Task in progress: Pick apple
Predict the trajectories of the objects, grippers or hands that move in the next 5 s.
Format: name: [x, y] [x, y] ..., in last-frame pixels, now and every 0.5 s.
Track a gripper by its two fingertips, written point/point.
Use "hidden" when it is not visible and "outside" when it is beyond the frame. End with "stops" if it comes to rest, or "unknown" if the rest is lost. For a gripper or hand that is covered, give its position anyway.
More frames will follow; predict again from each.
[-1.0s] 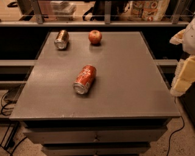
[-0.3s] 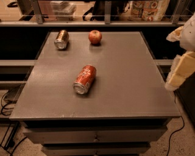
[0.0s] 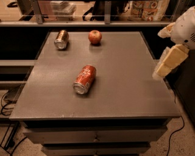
robot gripper: [156, 77]/[159, 34] [140, 63]/[148, 26] [129, 57]/[141, 24] [121, 55]/[136, 25] [114, 52]/[131, 25] [108, 50]/[127, 26] [105, 50]/[125, 27] [96, 47]/[116, 27] [89, 44]/[107, 27] [85, 43]/[103, 28] [82, 41]/[98, 29]

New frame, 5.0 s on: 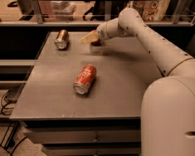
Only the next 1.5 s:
robot gripper: [82, 41]/[98, 29] [84, 40]/[94, 31] [87, 37]/[92, 31] [88, 35]/[93, 29]

